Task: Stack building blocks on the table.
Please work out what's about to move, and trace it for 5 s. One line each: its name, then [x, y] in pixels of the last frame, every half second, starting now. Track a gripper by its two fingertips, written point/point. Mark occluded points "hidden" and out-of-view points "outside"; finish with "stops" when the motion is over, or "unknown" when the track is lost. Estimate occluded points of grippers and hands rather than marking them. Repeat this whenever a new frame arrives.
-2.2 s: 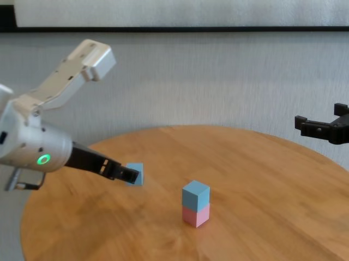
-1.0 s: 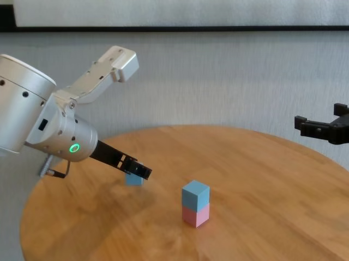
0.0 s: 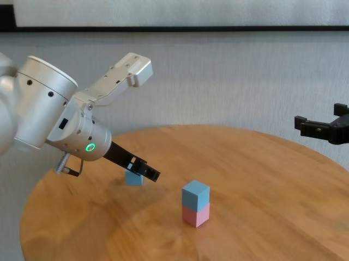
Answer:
blue cube block: [135, 174] [135, 174] [135, 174] [135, 174] [135, 175] [137, 177] [137, 178] [134, 175] [142, 162] [152, 152] [156, 146]
robot's left gripper: [118, 157]/[149, 173] [118, 159]/[149, 175] [119, 160]/[150, 176] [121, 162]/[152, 178] [123, 163]/[152, 178] [127, 165]/[149, 176] [128, 166]/[142, 174] [125, 162]/[138, 169] [136, 150]/[148, 159] [144, 137]/[157, 147] [149, 131]/[163, 140]

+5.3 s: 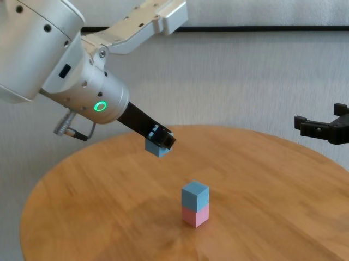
blue cube block: [159, 142] [168, 147] [187, 154] [191, 159] [203, 173] [212, 184] [207, 177] [201, 168] [198, 167] [195, 168] [194, 171]
robot's left gripper: [151, 130]/[166, 139] [164, 136]/[179, 146] [178, 141]/[193, 151] [185, 143]/[200, 154] [197, 154]/[213, 165] [204, 168]/[220, 180] [199, 161]/[214, 172] [193, 150]/[208, 161] [190, 151]/[206, 160] [187, 153]/[203, 163] [185, 159]/[201, 169]

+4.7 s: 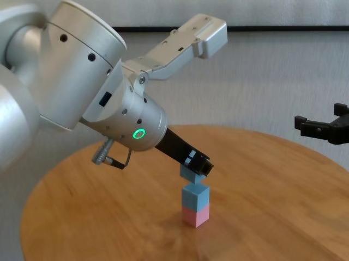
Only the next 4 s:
blue cube block: [194, 169] [194, 172] [193, 175] stops
robot's left gripper: [186, 156]/[202, 165] [185, 161]/[200, 170] [184, 162]/[199, 171] [183, 161]/[200, 172] [180, 154]/[206, 170] [168, 128]/[203, 149] [131, 114]/[163, 138] [98, 114]/[128, 138] [95, 114]/[126, 138]

